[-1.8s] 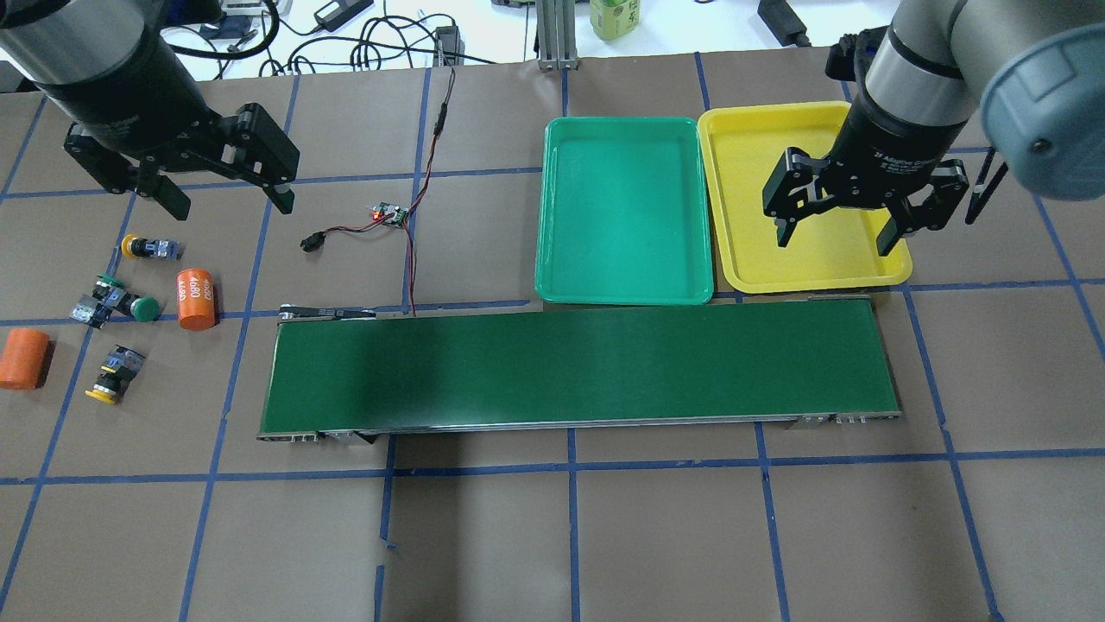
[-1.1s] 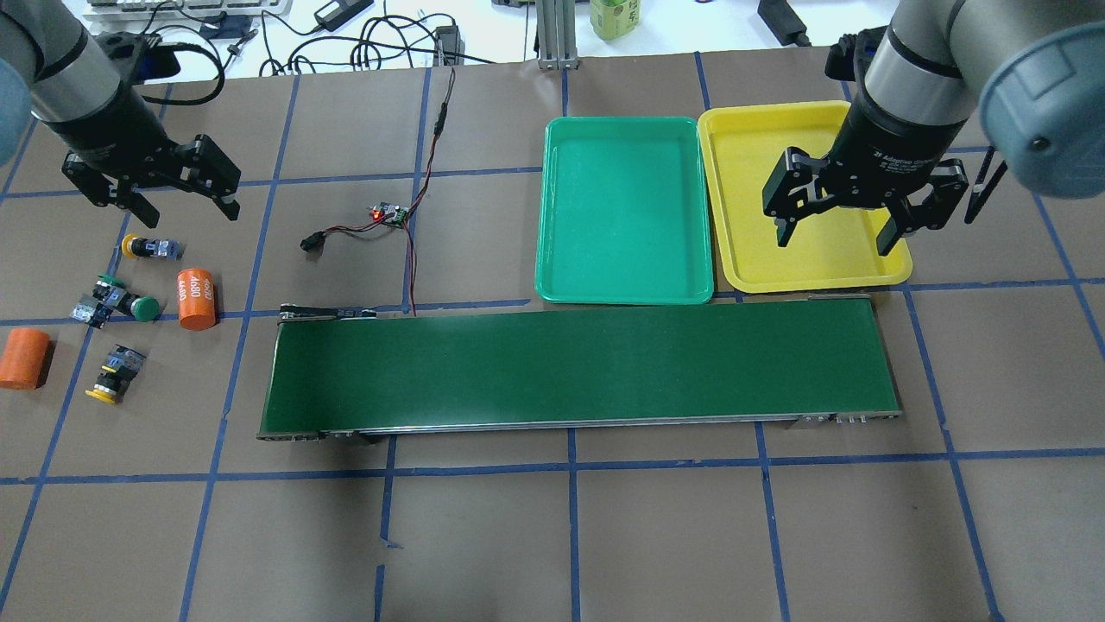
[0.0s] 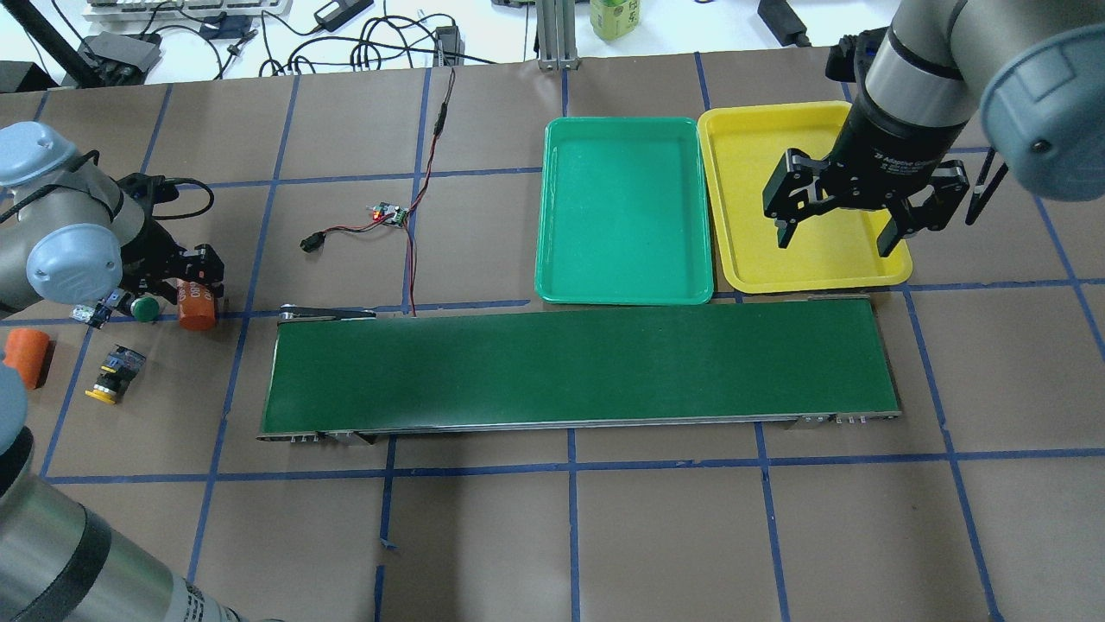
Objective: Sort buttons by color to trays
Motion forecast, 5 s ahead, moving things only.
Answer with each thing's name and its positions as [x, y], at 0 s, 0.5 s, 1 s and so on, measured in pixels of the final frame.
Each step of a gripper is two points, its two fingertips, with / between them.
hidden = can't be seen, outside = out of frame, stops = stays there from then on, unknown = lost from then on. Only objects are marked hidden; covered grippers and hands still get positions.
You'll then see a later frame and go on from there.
orange cylinder marked 4680: [197, 302] [190, 301] [212, 311] [264, 334] [330, 371] [347, 368] [368, 360] [384, 356] [396, 357] [407, 361] [422, 358]
robot's left gripper: [172, 301]/[222, 292] [180, 307]/[211, 298] [205, 322]/[236, 301] [282, 372]/[311, 347] [298, 385]/[341, 346] [236, 344]/[296, 301] [122, 341]/[190, 314] [67, 352]/[129, 349] [84, 357]/[132, 370] [94, 366]/[136, 383] [103, 372]/[122, 378]

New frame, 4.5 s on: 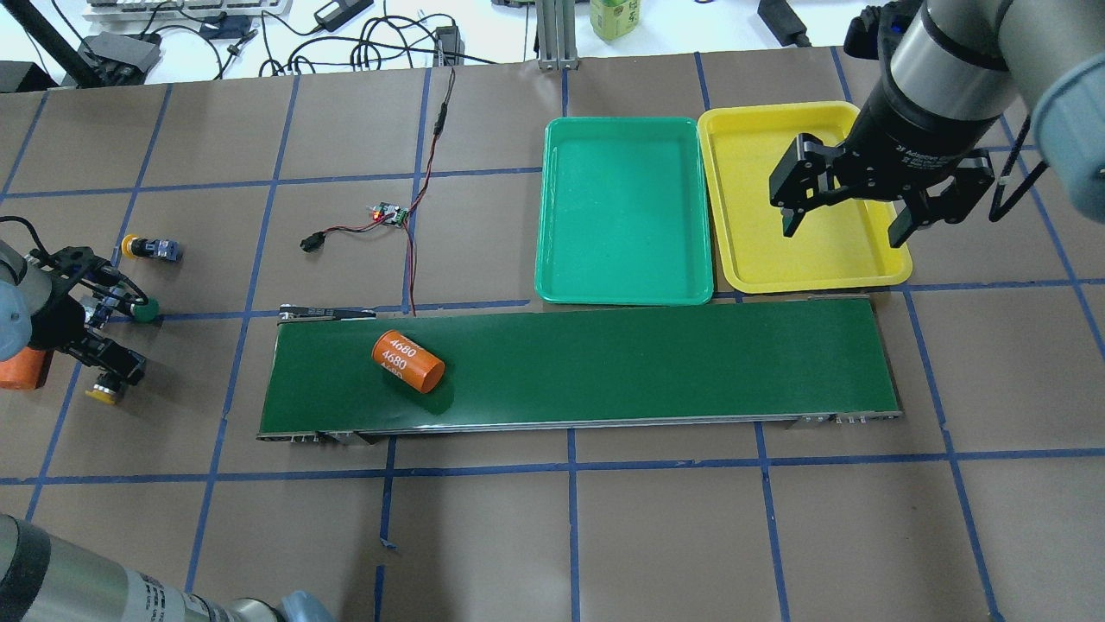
orange cylinder marked 4680: [408, 361] [423, 358] [436, 358] [449, 358] [461, 358] [473, 358] [485, 358] [498, 358] [510, 358] [523, 357] [536, 357]
yellow push button: [114, 375] [109, 372] [174, 374] [250, 377] [325, 379] [352, 379] [365, 377] [379, 377] [391, 377] [403, 376] [415, 376]
robot's left gripper: [94, 366]/[136, 382] [102, 372]/[120, 378] [137, 349]/[158, 351] [278, 344]/[300, 343] [322, 377]/[347, 374] [274, 329]/[342, 320] [135, 275]/[203, 271] [88, 253]/[150, 256] [106, 237]/[156, 254] stops
robot's right gripper: [790, 229]/[887, 239] [790, 240]/[886, 250] [789, 263]/[886, 273] [791, 267]/[887, 276] [790, 272]/[886, 281] [790, 274]/[886, 284] [790, 275]/[886, 285] [791, 276]/[886, 285] [790, 277]/[886, 286] [790, 280]/[885, 290] [788, 293]/[882, 303]

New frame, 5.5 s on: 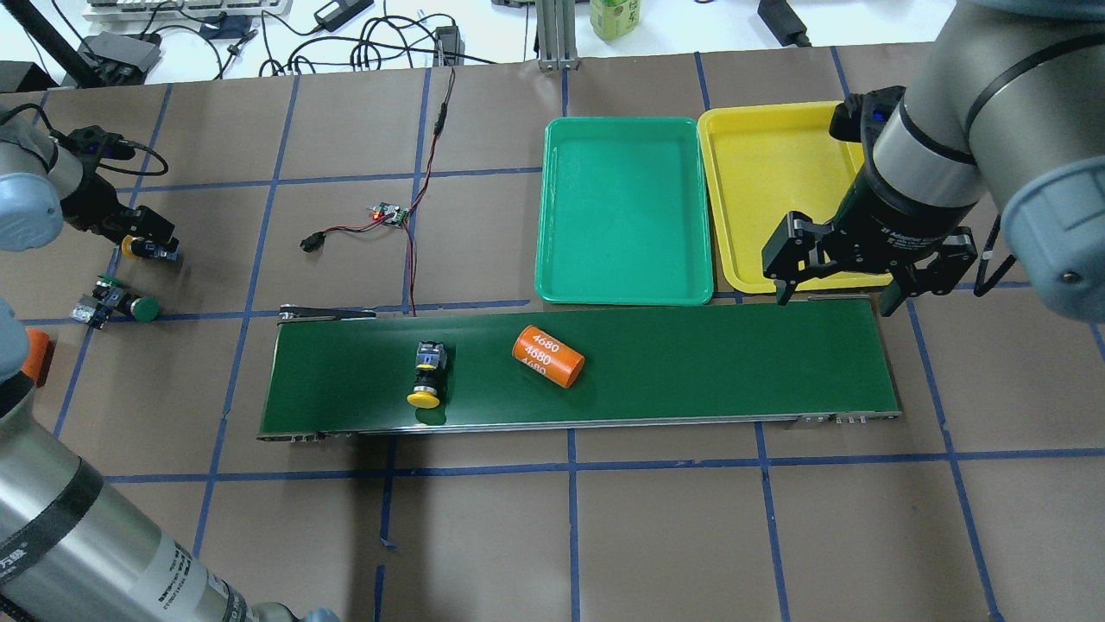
orange cylinder marked 4680: [549, 356] [561, 356] [573, 354] [586, 354] [599, 354] [612, 354] [625, 355] [637, 357] [649, 358] [663, 358] [677, 358]
yellow push button: [428, 375] [440, 375] [453, 373] [465, 373] [478, 373] [492, 372] [505, 371] [518, 371] [533, 370] [547, 370] [560, 370]
yellow push button: [150, 249] [152, 247] [162, 239] [238, 291] [295, 326] [341, 351] [376, 368] [389, 368] [403, 367] [418, 366] [431, 366]
robot's left gripper: [122, 243]/[171, 249] [126, 247]/[173, 252] [141, 243]/[184, 244] [205, 290]/[254, 284] [299, 344]/[351, 333] [333, 368]/[386, 356] [286, 317]/[354, 304] [179, 277]/[242, 274] [90, 265]/[147, 276] [76, 268]/[121, 293] [108, 291]/[124, 334]

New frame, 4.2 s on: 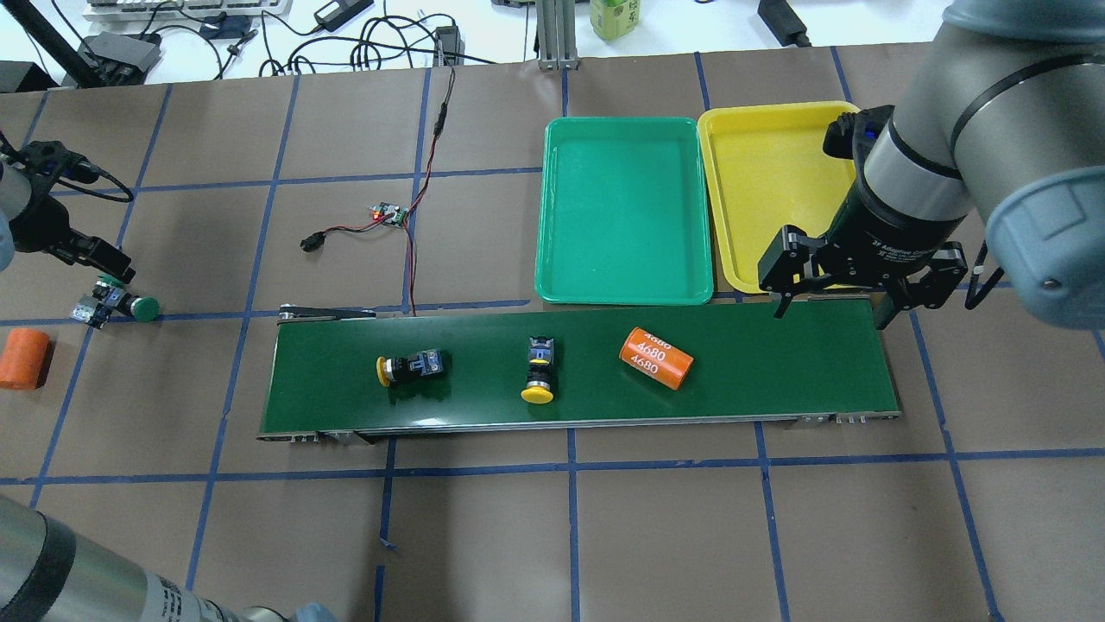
orange cylinder marked 4680: [656, 358] [670, 358] [684, 358] [698, 357] [712, 356] [726, 356] [739, 356] [754, 356] [768, 356] [782, 356] [795, 355]
yellow push button: [540, 370] [554, 370] [567, 370] [581, 369] [595, 368] [609, 368] [622, 367] [636, 366] [650, 366] [663, 366] [676, 365]
yellow push button: [411, 366] [424, 366] [437, 366] [451, 366] [464, 365] [478, 365] [491, 365] [504, 364] [517, 363] [531, 362] [543, 361]
large green push button: [131, 304] [131, 304] [131, 304] [131, 304] [131, 304] [134, 301] [139, 294] [196, 309] [269, 330] [343, 352] [378, 359]
robot's left gripper: [74, 263]/[127, 279] [91, 281]/[122, 316] [114, 286]/[120, 335] [120, 282]/[119, 334] [131, 288]/[129, 337] [135, 301]/[136, 326] [137, 297]/[141, 315] [218, 289]/[233, 301] [314, 330]/[337, 332] [359, 357]/[382, 356] [319, 337]/[381, 331]
robot's right gripper: [780, 310]/[872, 321] [779, 306]/[871, 318] [776, 298]/[866, 308] [776, 276]/[864, 287] [775, 274]/[862, 284] [773, 274]/[859, 283] [776, 274]/[851, 283] [772, 271]/[858, 281] [768, 285]/[853, 295] [766, 291]/[851, 302] [762, 295]/[844, 305]

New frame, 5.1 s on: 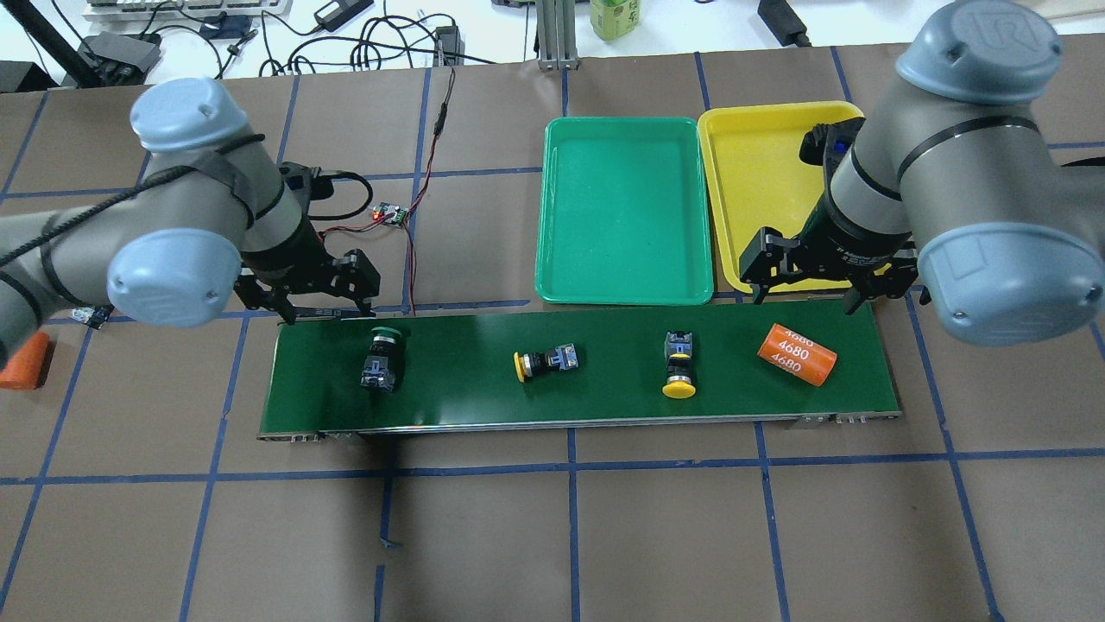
orange cylinder marked 4680: [798, 354] [808, 354] [820, 354] [833, 354] [846, 354] [859, 353] [873, 352] [888, 351] [936, 370] [969, 401] [978, 406]
yellow push button: [679, 365] [689, 365] [702, 365] [716, 359] [733, 328] [750, 296] [769, 262] [808, 189] [806, 188] [795, 201] [791, 206]
yellow push button: [546, 361] [556, 361] [569, 361] [582, 361] [594, 360] [607, 360] [619, 359] [633, 358] [643, 358] [657, 358] [665, 358]
large green push button: [382, 359] [392, 359] [403, 359] [415, 359] [428, 358] [440, 357] [453, 356] [465, 356] [477, 354] [490, 354] [498, 354]
plain orange cylinder: [22, 359] [22, 359] [22, 359] [21, 359] [15, 355] [9, 351] [8, 345] [101, 305] [231, 321] [294, 342] [340, 348]
robot's left gripper: [300, 324]/[366, 316] [173, 297]/[242, 285] [50, 319]/[116, 305] outside/[43, 331] outside/[47, 350] [11, 362]/[52, 361] outside/[25, 348] [87, 304]/[116, 312] [230, 315]/[253, 333] [297, 339]/[308, 365] [360, 340]/[361, 372]
robot's right gripper: [760, 296]/[842, 306] [731, 303]/[810, 309] [698, 322]/[771, 323] [688, 341]/[758, 342] [692, 355]/[749, 356] [717, 340]/[743, 341] [756, 250]/[783, 253] [800, 175]/[824, 177] [799, 178]/[822, 181] [787, 171]/[851, 181] [788, 229]/[857, 262]

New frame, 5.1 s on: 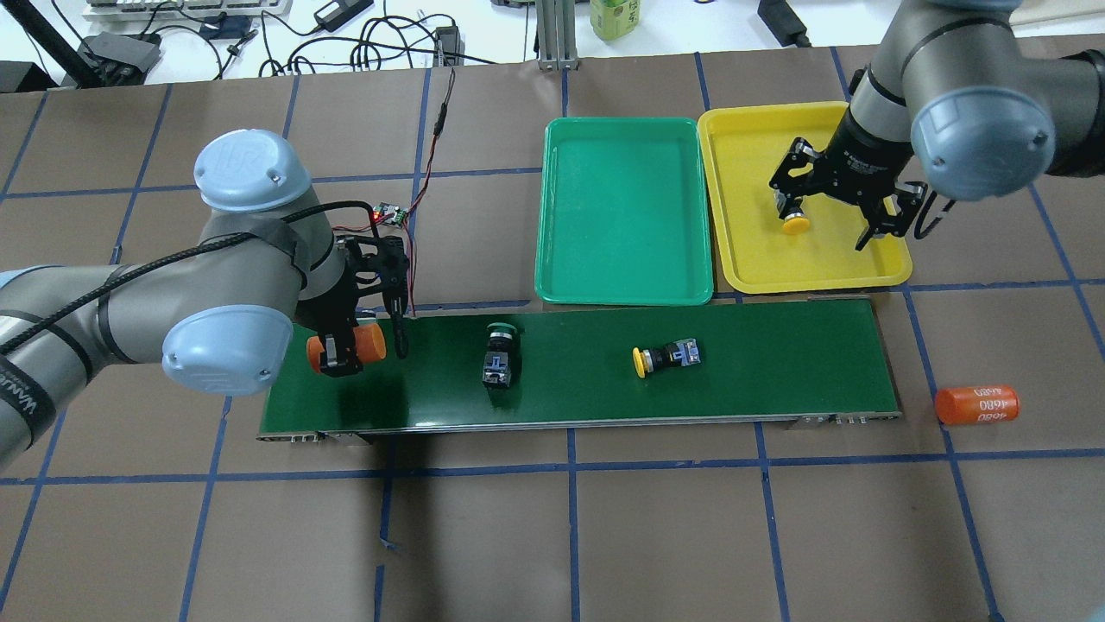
yellow push button: [666, 358] [683, 356] [696, 356] [709, 355] [722, 354] [719, 352] [725, 326] [762, 224] [806, 183] [845, 186] [835, 187]
large green push button: [499, 354] [514, 353] [527, 352] [539, 352] [553, 352] [565, 352] [579, 351] [591, 351] [605, 351] [617, 349] [627, 349]
plain orange cylinder: [347, 347] [367, 363] [380, 363] [393, 362] [406, 361] [418, 359] [431, 359] [443, 358] [457, 358] [469, 358] [478, 358]
small green push button: hidden [97, 302] hidden hidden [97, 302] [97, 302] [97, 302] [93, 301] [140, 289] [238, 316] [318, 332]
robot's left gripper: [365, 343]/[365, 376] [371, 347]/[370, 388] [321, 297]/[329, 359] [171, 276]/[202, 322] [75, 276]/[127, 298] [55, 291]/[108, 302] [66, 305]/[116, 314] [81, 318]/[104, 320] [128, 308]/[154, 308] [227, 336]/[255, 333] [331, 355]/[361, 350]
robot's right gripper: [787, 245]/[856, 282] [763, 286]/[823, 335] [733, 289]/[786, 338] [720, 303]/[771, 351] [717, 317]/[768, 362] [731, 336]/[751, 354] [735, 311]/[756, 328] [762, 212]/[786, 224] [806, 161]/[830, 166] [837, 166]/[860, 166] [827, 175]/[864, 173]

